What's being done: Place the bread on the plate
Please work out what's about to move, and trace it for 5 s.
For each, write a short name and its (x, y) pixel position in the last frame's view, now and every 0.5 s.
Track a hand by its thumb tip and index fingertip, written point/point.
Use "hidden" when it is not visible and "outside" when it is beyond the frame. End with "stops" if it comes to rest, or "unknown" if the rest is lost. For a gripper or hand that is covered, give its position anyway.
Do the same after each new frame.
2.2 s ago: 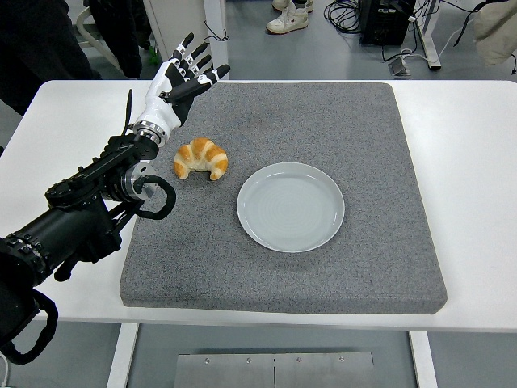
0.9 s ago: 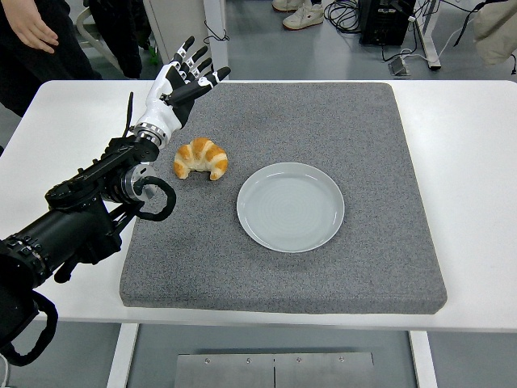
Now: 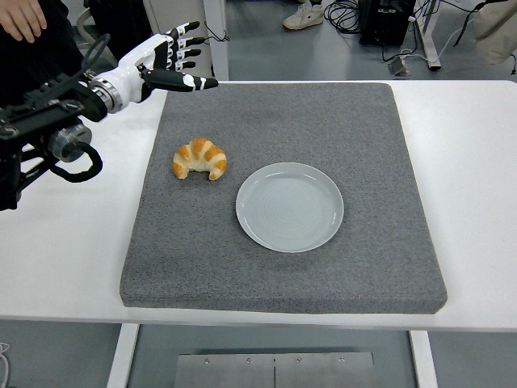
golden croissant: (201, 158) (201, 158) (201, 158) (201, 158) (201, 158) (202, 157) (206, 147) (209, 89) (241, 24) (321, 41) (324, 112)
black and white robot hand: (217, 83)/(198, 24) (205, 124)/(211, 57) (199, 157)/(212, 92) (207, 172)/(219, 109) (210, 175)/(223, 115) (211, 173)/(222, 132) (214, 161)/(226, 135) (218, 105)/(231, 76) (248, 40)/(264, 16) (327, 59)/(350, 30) (329, 129)/(351, 101)

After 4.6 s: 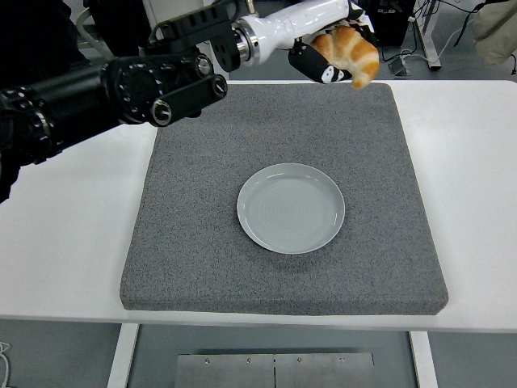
golden croissant: (344, 55) (317, 129) (324, 198) (304, 207) (303, 205) (300, 202) (295, 199) (291, 204) stops
black and white robot hand: (351, 75)/(375, 42) (323, 145)/(343, 118) (326, 214)/(352, 193) (305, 222)/(331, 203) (304, 221)/(330, 200) (301, 219)/(329, 192) (291, 219)/(328, 169) (312, 186)/(340, 118) (320, 99)/(316, 17) (273, 55)/(252, 8) (229, 21)/(194, 0)

